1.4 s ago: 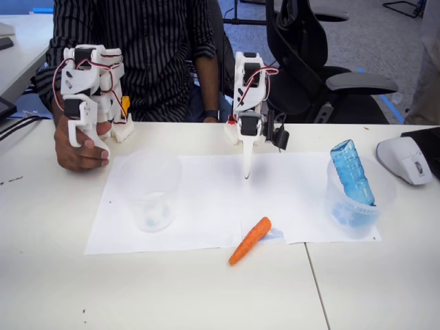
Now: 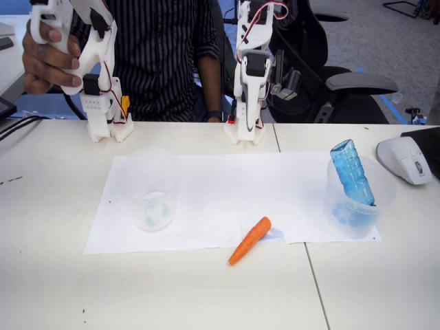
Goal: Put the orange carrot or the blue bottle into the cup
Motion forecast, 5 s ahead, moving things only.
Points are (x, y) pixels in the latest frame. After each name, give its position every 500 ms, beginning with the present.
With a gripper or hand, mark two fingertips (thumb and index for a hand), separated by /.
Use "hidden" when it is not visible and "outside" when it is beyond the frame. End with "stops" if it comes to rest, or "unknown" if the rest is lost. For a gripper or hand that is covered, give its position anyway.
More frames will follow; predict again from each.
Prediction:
robot gripper: (249, 132)/(250, 129) (233, 133)/(234, 130) (217, 134)/(218, 131) (217, 145)/(221, 143) (223, 170)/(230, 173) (227, 194)/(237, 204) (227, 215)/(240, 230) (229, 227)/(243, 244) (232, 233)/(247, 251) (235, 240)/(250, 257) (236, 245)/(252, 262)
hand on the left: (77, 49)/(57, 36) (55, 51)/(38, 42) (33, 53)/(18, 48) (23, 76)/(13, 65) (30, 106)/(19, 99) (35, 134)/(23, 134) (41, 154)/(28, 161) (48, 162)/(36, 172) (50, 171)/(39, 184) (52, 180)/(43, 197) (54, 186)/(45, 205)

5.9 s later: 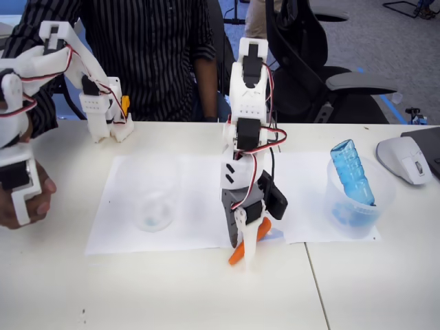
orange carrot: (251, 240) (251, 240) (250, 239) (250, 239) (250, 239) (250, 222) (251, 194) (251, 166) (226, 144) (185, 126) (157, 120)
robot gripper: (234, 247)/(249, 267) (233, 250)/(245, 267) (234, 250)/(243, 263) (234, 250)/(241, 260) (234, 250)/(240, 258) (234, 228)/(240, 235) (234, 193)/(240, 198) (234, 158)/(240, 160) (212, 131)/(215, 132) (175, 109)/(173, 111) (149, 101)/(143, 102)
hand on the left: (54, 189)/(44, 209) (54, 193)/(45, 213) (54, 193)/(46, 207) (53, 192)/(46, 203) (48, 174)/(41, 181) (40, 137)/(32, 138) (31, 94)/(22, 90) (23, 51)/(13, 41) outside outside outside

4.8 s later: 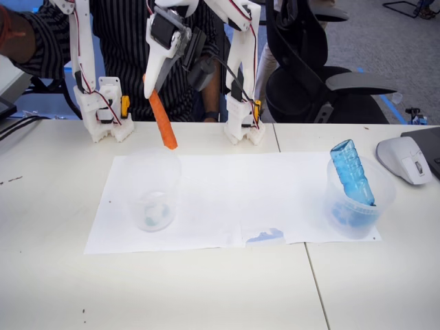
orange carrot: (160, 115) (152, 127) (147, 152) (142, 179) stops
robot gripper: (153, 96)/(147, 98) (144, 107)/(137, 109) (140, 115)/(132, 117) (137, 122)/(127, 124) (137, 122)/(126, 124) (137, 116)/(131, 117) (155, 119)/(150, 119) (177, 125)/(172, 125) (206, 128)/(203, 128) (240, 143)/(242, 142) (242, 165)/(246, 163)
hand on the left: outside outside outside outside outside outside outside outside (40, 51)/(17, 38) (77, 82)/(63, 68) (93, 122)/(82, 111)

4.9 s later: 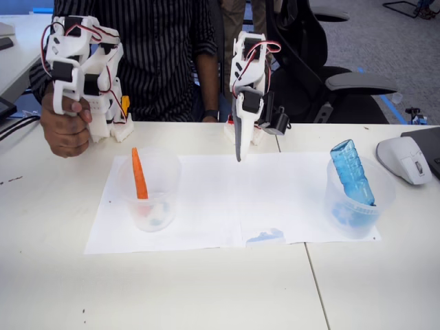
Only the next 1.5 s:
robot gripper: (239, 162)/(242, 159) (247, 175)/(251, 172) (244, 179)/(247, 176) (243, 179)/(246, 177)
hand on the left: (88, 119)/(77, 107) (102, 130)/(88, 125) (103, 133)/(83, 134) (104, 134)/(84, 136)

